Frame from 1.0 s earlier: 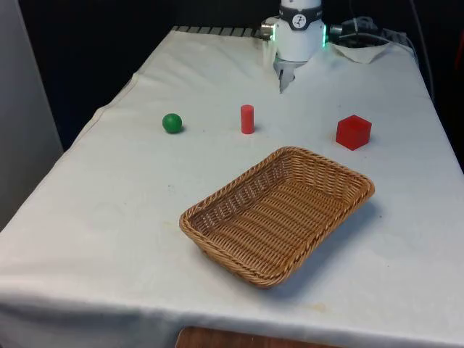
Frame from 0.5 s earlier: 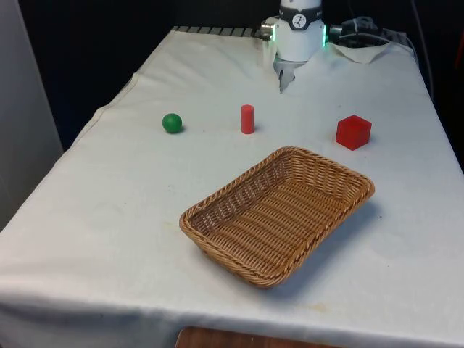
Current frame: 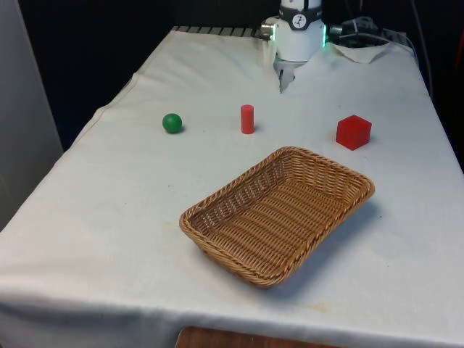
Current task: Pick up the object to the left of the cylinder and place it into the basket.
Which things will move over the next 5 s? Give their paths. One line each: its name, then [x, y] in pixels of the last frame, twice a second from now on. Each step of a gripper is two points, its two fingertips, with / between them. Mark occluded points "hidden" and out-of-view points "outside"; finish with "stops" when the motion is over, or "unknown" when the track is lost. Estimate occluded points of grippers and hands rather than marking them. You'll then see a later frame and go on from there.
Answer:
black two-finger gripper: [305, 8]/[361, 10] [316, 34]/[370, 34] [324, 53]/[376, 53] [326, 70]/[376, 69] [328, 86]/[376, 84] [328, 101]/[373, 98] [329, 113]/[371, 109] [331, 121]/[372, 117] [332, 127]/[371, 123] [335, 131]/[366, 125] [336, 133]/[362, 126]

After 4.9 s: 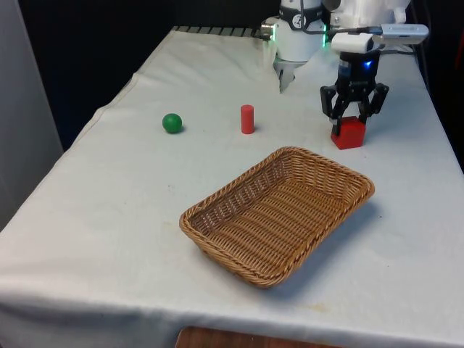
red cube: [348, 133] [347, 126] [346, 119] [345, 112] [340, 104] [333, 108] [322, 120] [309, 145] [299, 172] [290, 199] [288, 204]
black two-finger gripper: [336, 135]/[362, 128] [334, 128]/[361, 121] [333, 121]/[360, 114] [331, 115]/[360, 107] [324, 107]/[355, 101] [316, 110]/[349, 105] [305, 121]/[339, 118] [290, 143]/[328, 141] [279, 165]/[322, 165] [267, 186]/[317, 189] [260, 179]/[313, 182]

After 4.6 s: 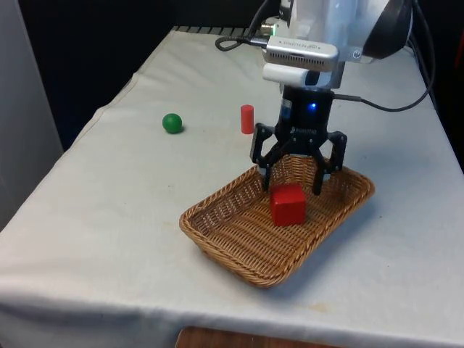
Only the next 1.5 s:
black two-finger gripper: [265, 190]/[316, 194] [259, 176]/[312, 179] [253, 162]/[308, 165] [247, 148]/[304, 151]

